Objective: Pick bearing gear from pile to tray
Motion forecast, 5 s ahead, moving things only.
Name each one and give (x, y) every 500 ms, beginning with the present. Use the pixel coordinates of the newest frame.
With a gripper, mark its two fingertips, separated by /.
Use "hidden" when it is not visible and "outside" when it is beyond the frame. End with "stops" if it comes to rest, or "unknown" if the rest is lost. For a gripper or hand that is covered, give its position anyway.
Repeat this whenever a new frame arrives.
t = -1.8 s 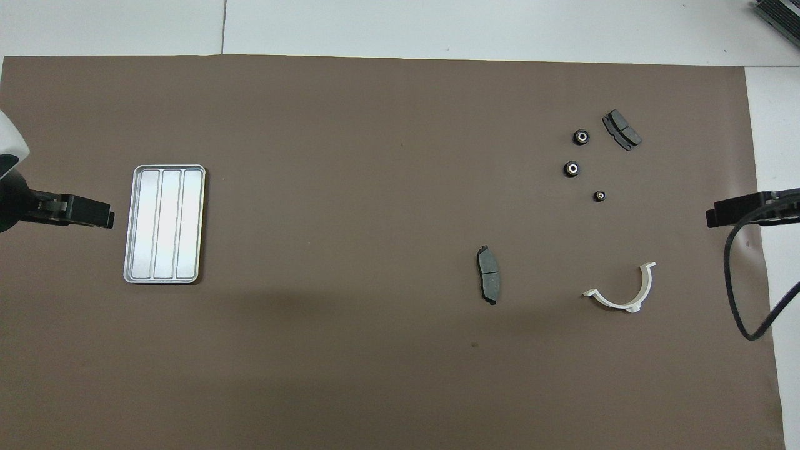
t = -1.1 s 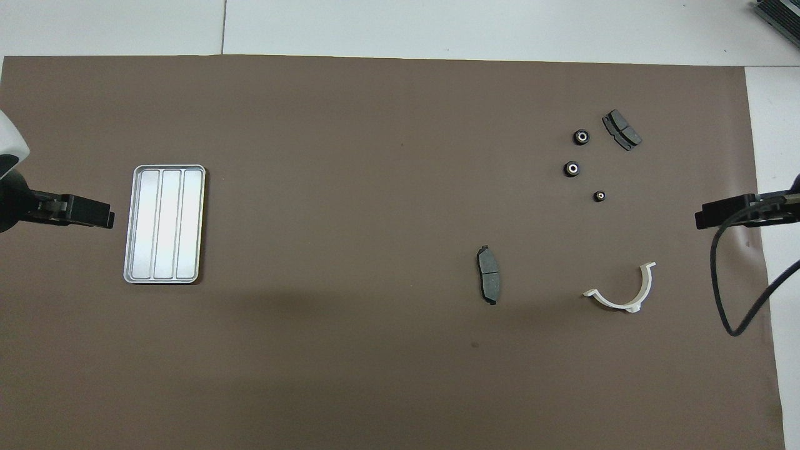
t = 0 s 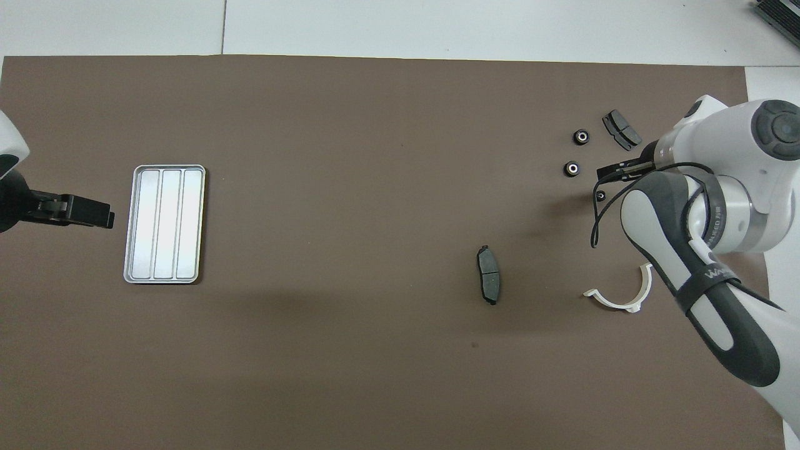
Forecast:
small black bearing gear: (600, 196) hidden hidden hidden hidden hidden hidden hidden hidden hidden (349, 214)
robot's left gripper: (105, 219)/(39, 214) (105, 219)/(39, 214) (105, 219)/(39, 214) (105, 219)/(39, 214) (105, 219)/(39, 214) (105, 219)/(39, 214) (105, 219)/(39, 214) (105, 219)/(39, 214) (108, 219)/(42, 215) (220, 191)/(166, 195) (342, 190)/(297, 198)
robot's right gripper: (647, 168)/(603, 177) (625, 176)/(592, 182) (615, 184)/(587, 190) (606, 192)/(591, 195) (593, 190)/(583, 193) (538, 158)/(526, 160) (452, 155)/(440, 155) (367, 189)/(355, 189) (367, 206)/(329, 205) (450, 154)/(412, 152) (546, 133)/(509, 138)

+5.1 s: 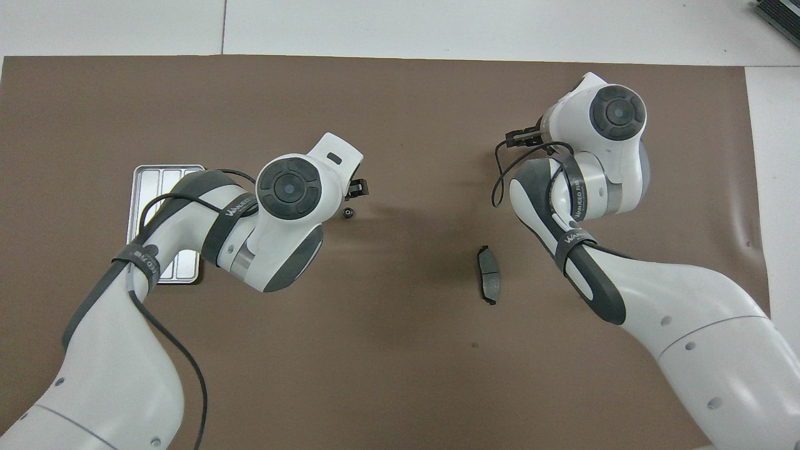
small black bearing gear: (349, 214) (349, 214) hidden hidden hidden (217, 170) (160, 184) (169, 203) (171, 205) hidden (171, 205)
robot's left gripper: (349, 189)/(305, 198) (352, 193)/(329, 198) (356, 202)/(336, 206) (350, 204)/(338, 207) (328, 183)/(317, 187) (209, 154)/(197, 158) (157, 179)/(146, 180) (175, 194)/(158, 195) (189, 166)/(140, 170) (301, 173)/(254, 182) (354, 192)/(315, 199)
robot's right gripper: (553, 134)/(516, 140) (583, 148)/(548, 155) (579, 164)/(557, 168) (581, 167)/(566, 169) (557, 143)/(541, 145) (460, 132)/(444, 137) (385, 167)/(370, 172) (344, 190)/(328, 194) (363, 191)/(340, 196) (438, 159)/(414, 164) (572, 131)/(538, 137)

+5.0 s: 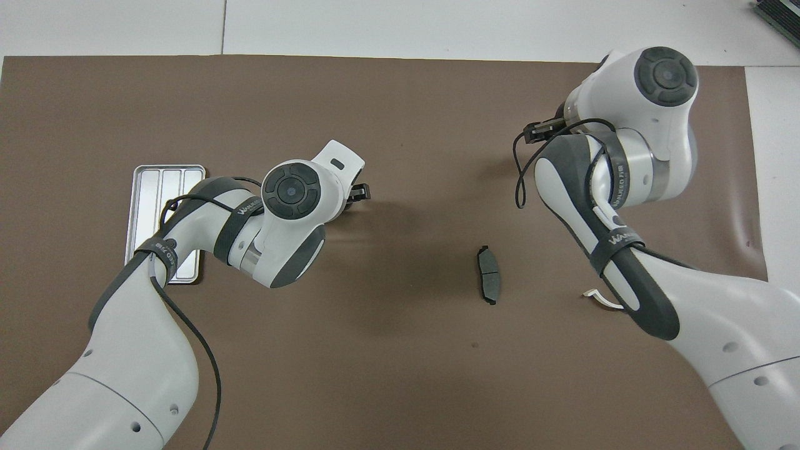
black bearing gear: hidden hidden hidden hidden hidden (167, 200) (172, 250) (178, 255) stops
black bearing gear: hidden hidden (581, 138) (581, 138) (581, 137) (577, 136) (556, 134) (469, 139) (377, 170) hidden hidden
robot's left gripper: (354, 193)/(315, 200) (353, 187)/(323, 193) (353, 192)/(325, 197) (346, 192)/(331, 195) (275, 163)/(258, 167) (166, 192)/(148, 193) (177, 243)/(160, 244) (186, 227)/(141, 229) (183, 174)/(128, 176) (195, 161)/(139, 165) (238, 153)/(186, 160)
robot's right gripper: (568, 131)/(535, 137) (611, 124)/(579, 130) (602, 126)/(572, 132) (597, 136)/(569, 142) (591, 140)/(569, 144) (586, 141)/(572, 143) (571, 137)/(557, 140) (475, 140)/(461, 145) (385, 174)/(370, 178) (352, 201)/(327, 207) (399, 190)/(367, 194)

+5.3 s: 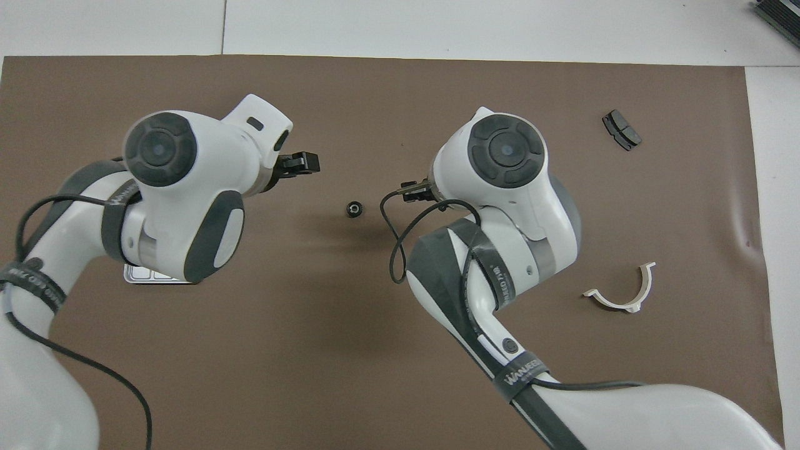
black bearing gear: (354, 209) hidden hidden hidden hidden hidden hidden hidden (135, 193) (146, 230) (151, 248)
robot's left gripper: (301, 164)/(253, 172) (375, 201)/(333, 210) (367, 202)/(345, 207) (365, 203)/(345, 208) (363, 206)/(342, 211) (368, 208)/(341, 215) (362, 208)/(348, 212) (302, 172)/(286, 178) (156, 179)/(138, 182) (151, 235)/(135, 237) (155, 247)/(135, 249)
robot's right gripper: (451, 188)/(418, 193) (571, 187)/(533, 192) (736, 202)/(679, 213) (771, 204)/(714, 212) (777, 205)/(714, 213) (734, 204)/(667, 198) (709, 207)/(643, 202) (711, 211)/(647, 214) stops

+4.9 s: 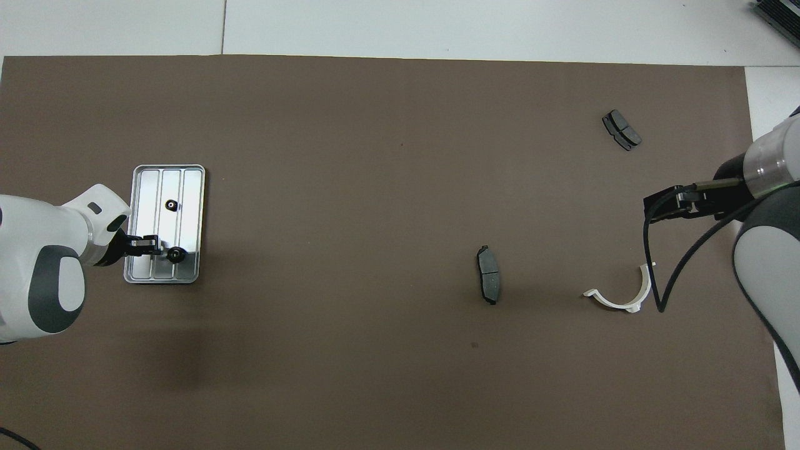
robot's left gripper: (154, 246)/(137, 248) (162, 225)/(115, 225) (193, 224)/(144, 217) (141, 204)/(82, 197) (106, 200)/(40, 195) (100, 208)/(33, 204) (104, 211)/(37, 206) (110, 210)/(44, 205) stops

